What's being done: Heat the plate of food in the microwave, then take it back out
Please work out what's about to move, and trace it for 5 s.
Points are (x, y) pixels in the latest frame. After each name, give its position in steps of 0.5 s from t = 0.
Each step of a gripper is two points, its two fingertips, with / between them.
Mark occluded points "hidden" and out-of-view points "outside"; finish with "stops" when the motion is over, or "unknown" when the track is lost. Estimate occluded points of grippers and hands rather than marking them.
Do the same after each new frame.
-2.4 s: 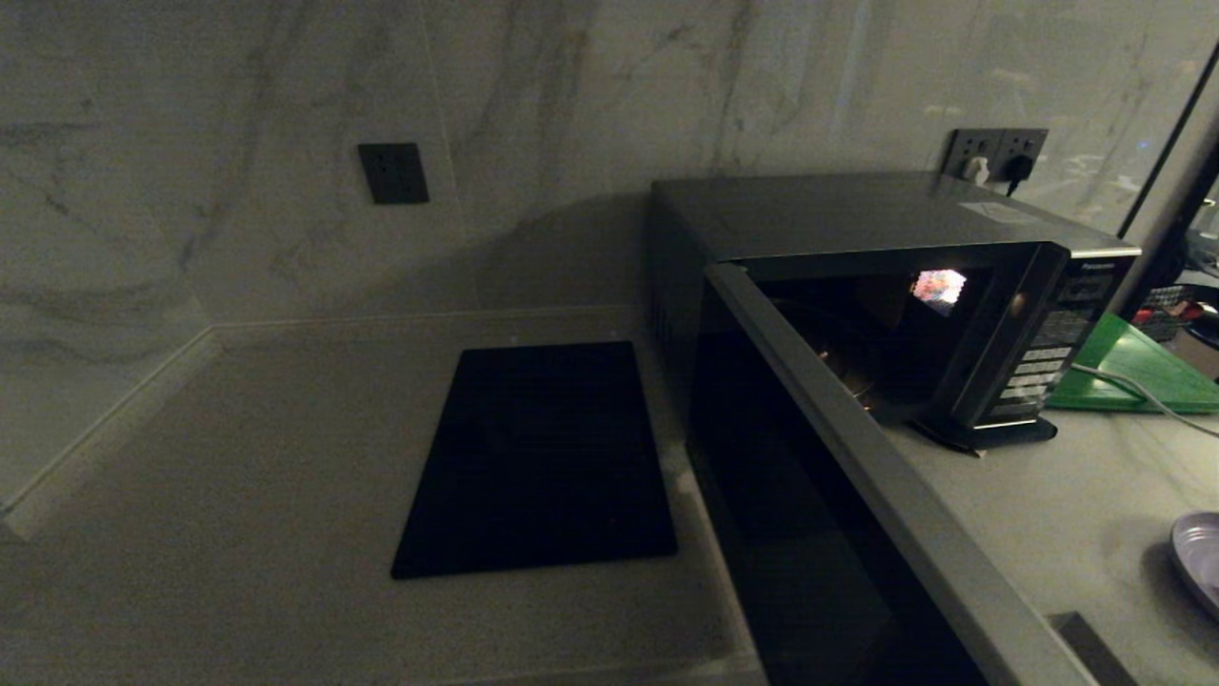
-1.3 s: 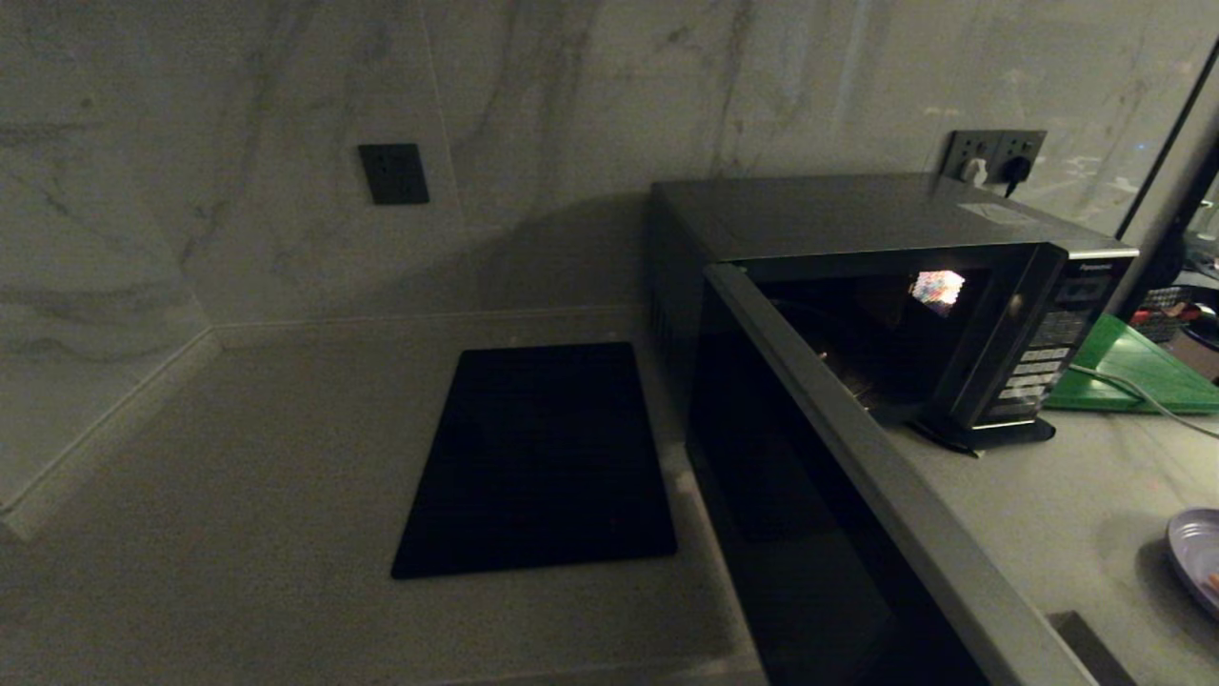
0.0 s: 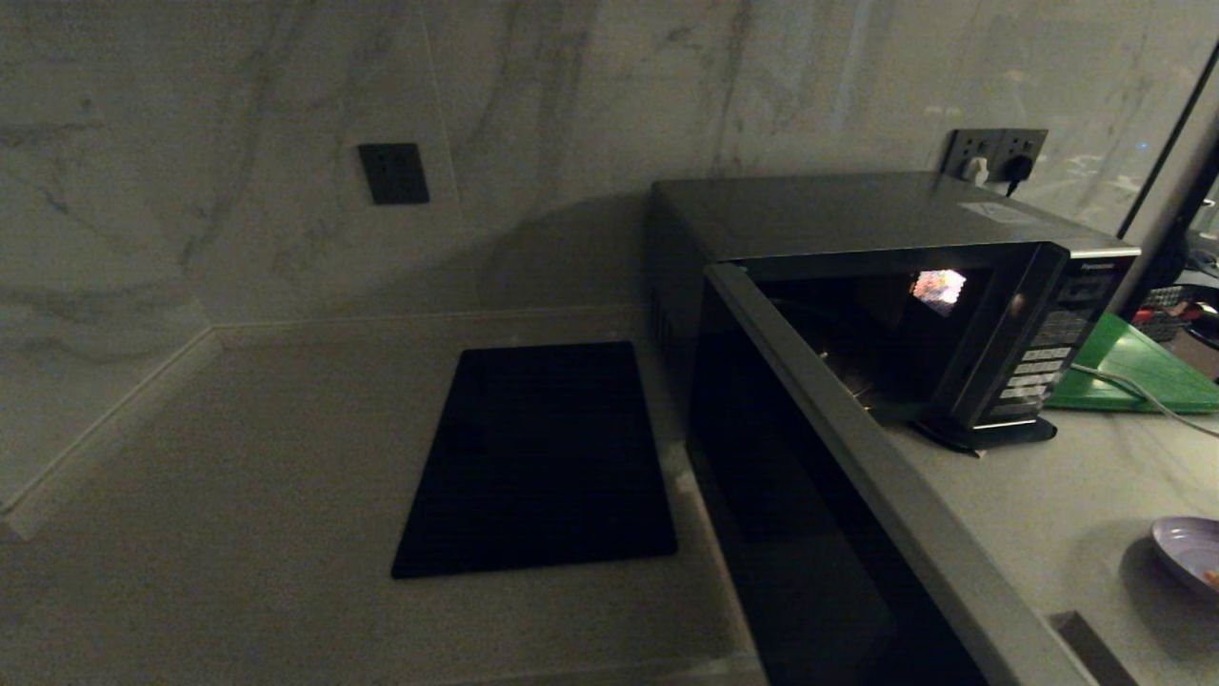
purple plate of fries: (1194, 554) (1191, 545) (1177, 539) (1096, 482) (976, 421) (926, 395) (876, 368) (832, 348) (820, 356) (811, 351) (809, 353)
robot's right gripper: outside outside outside outside (1077, 461)/(1080, 463) (981, 408)/(982, 409) (928, 380)/(929, 382) (893, 390)/(894, 392) (878, 400)/(879, 401) stops

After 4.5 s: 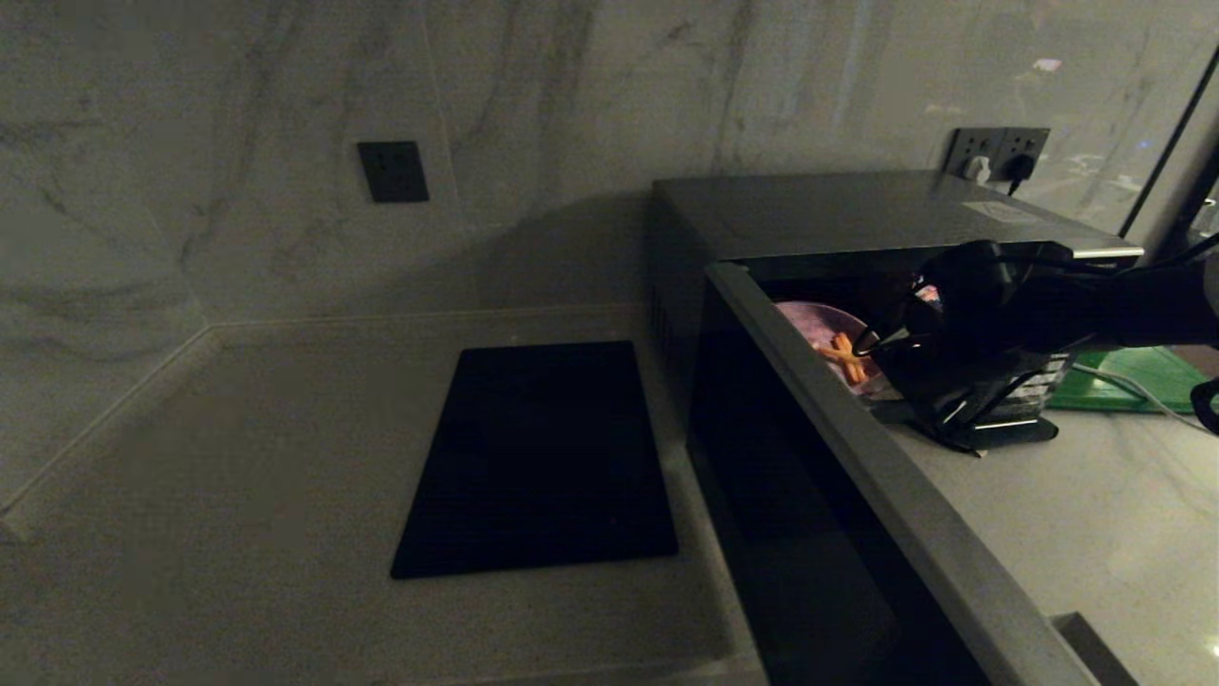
robot's right gripper: (871, 394)/(872, 396) (869, 396)/(870, 397) (869, 400)/(870, 401) (869, 399)/(870, 401) (874, 394)/(875, 396) (865, 378)/(888, 406) (876, 362)/(916, 410) (984, 366)/(1055, 430) outside outside outside

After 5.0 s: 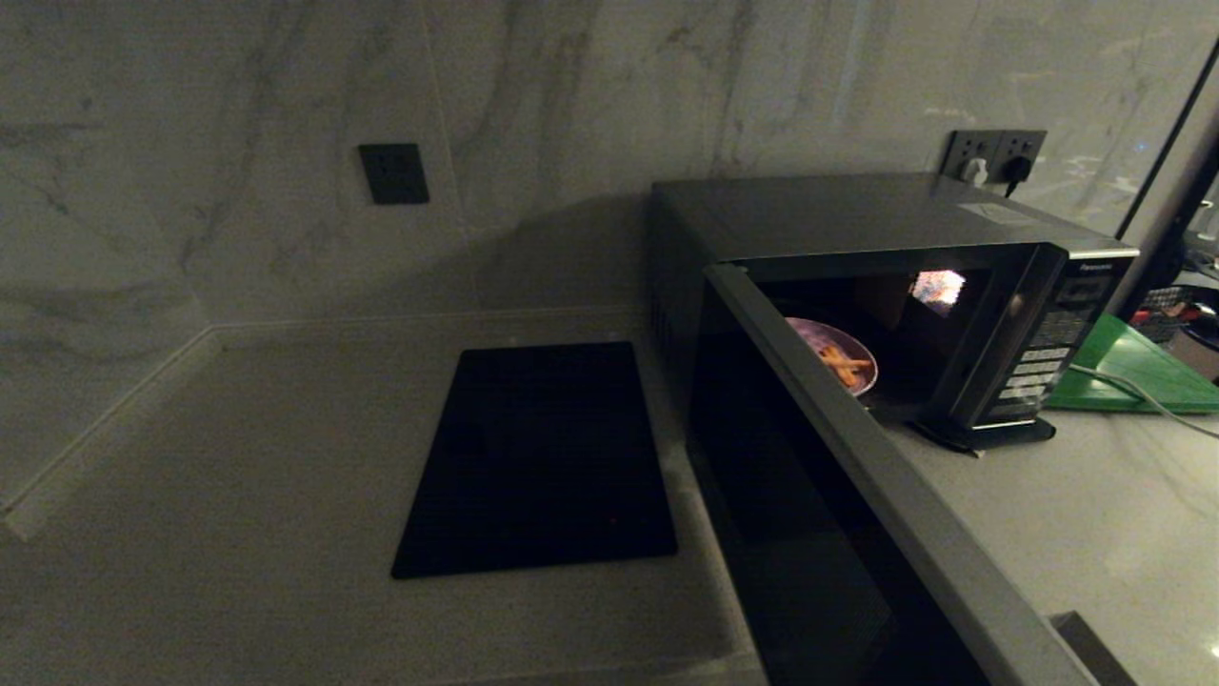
black and silver microwave door: (844, 520) (844, 520) (844, 520) (844, 520) (844, 520) (844, 520) (845, 520) (851, 520) (869, 520) (898, 518) (924, 513)
robot's right gripper: outside outside outside (1138, 303)/(1140, 305) (1103, 485)/(1104, 485) (1017, 556)/(1020, 555) (953, 609)/(955, 608) (955, 628)/(958, 626) (985, 609)/(988, 608) (1015, 573)/(1019, 573) (1032, 527)/(1037, 527)

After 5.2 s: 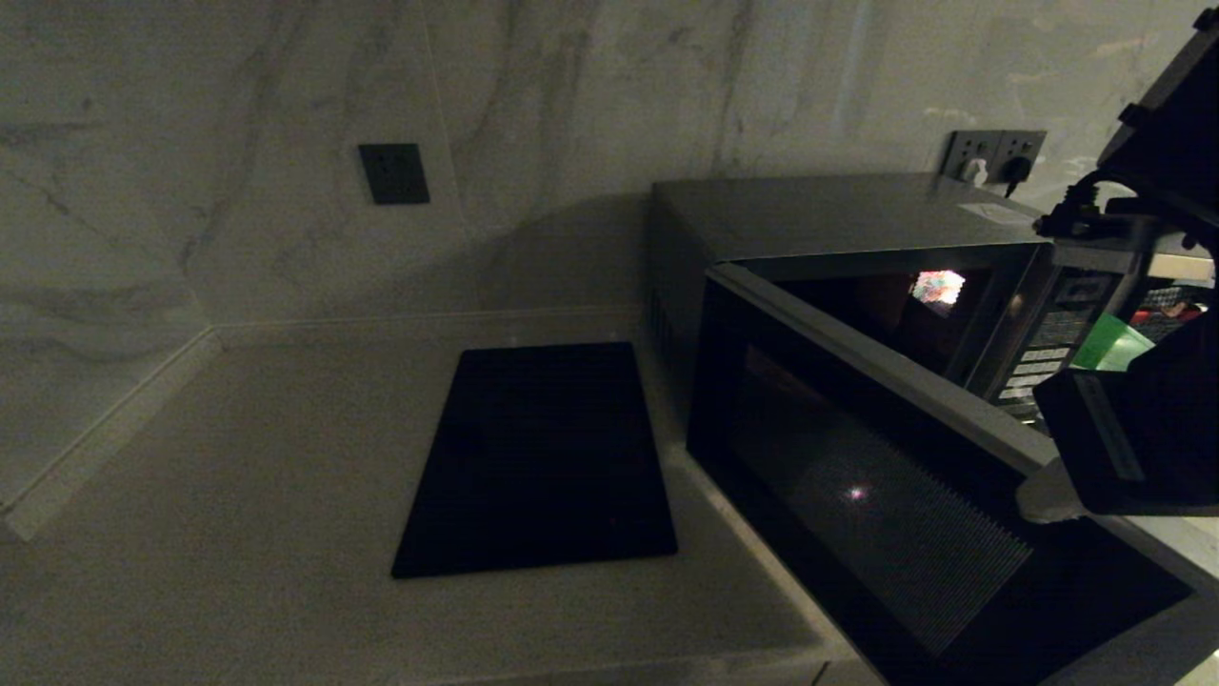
black and silver microwave door: (933, 511) (944, 496) (945, 471) (946, 444) (943, 417) (916, 387) (895, 370) (883, 360) stops
robot's right gripper: (1042, 509)/(1046, 509) (1080, 479)/(1084, 480) (1083, 437)/(1088, 438) (1070, 404)/(1074, 405) (1061, 369)/(1064, 371) (1049, 347)/(1052, 348) (1049, 322)/(1051, 324) (1008, 308)/(1010, 310) (988, 298)/(990, 299) (990, 290)/(992, 291) (1121, 283)/(1123, 285)

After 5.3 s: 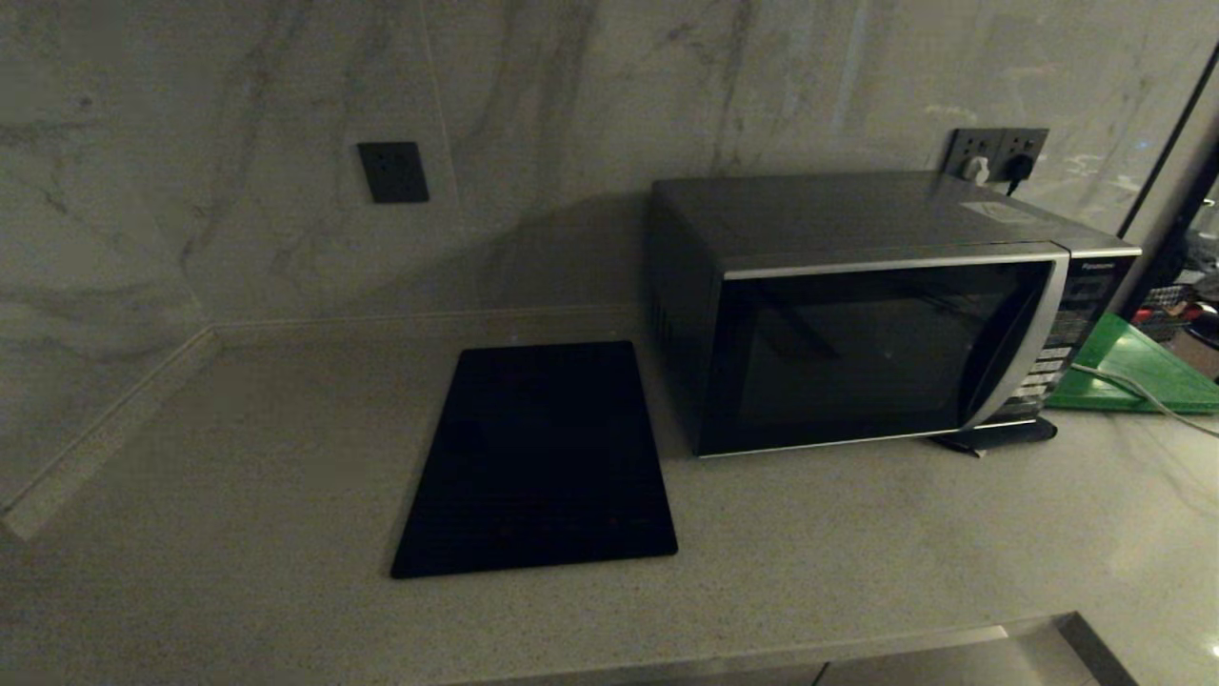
robot's right gripper: (1207, 293)/(1208, 295) (1182, 342)/(1182, 344) (1120, 380)/(1120, 382) (1071, 404)/(1071, 406) (1046, 418)/(1046, 419) (1038, 422)/(1039, 423) (1033, 418)/(1033, 420) (1027, 420)/(1028, 422) (1020, 406)/(1020, 408) (1012, 408)/(1013, 409) (1100, 395)/(1100, 397)

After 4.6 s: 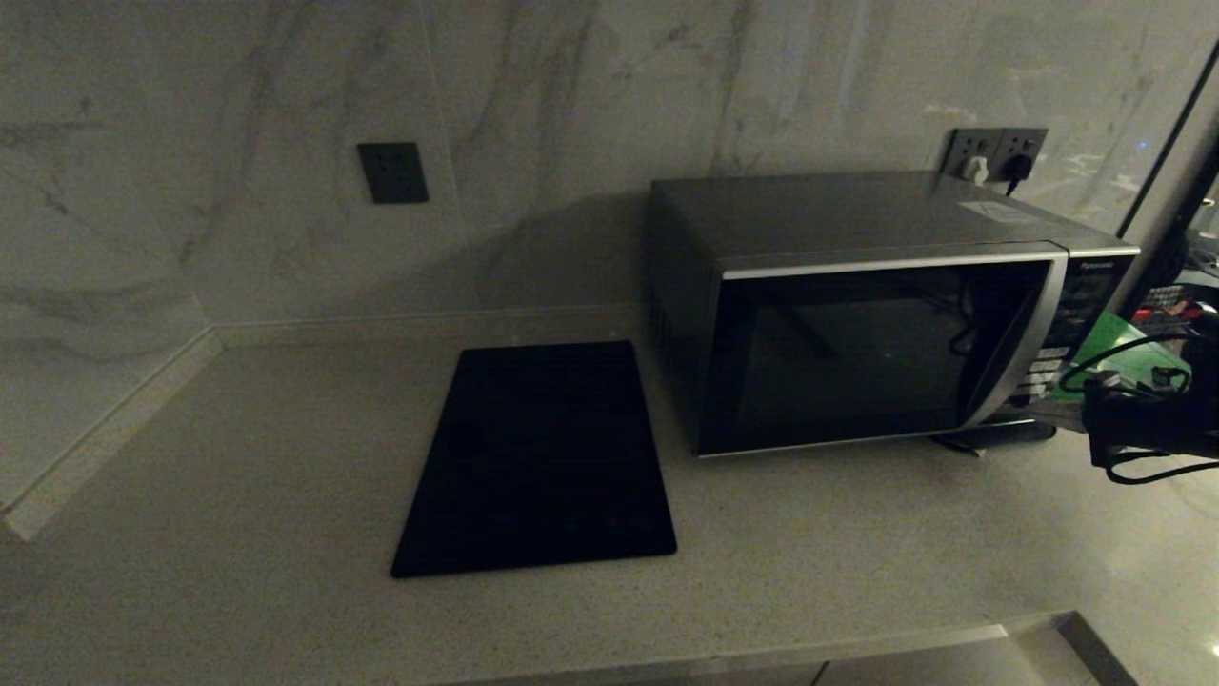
robot's right gripper: (1019, 409)/(1019, 411) (1131, 387)/(1131, 389) outside outside outside outside outside outside outside outside outside

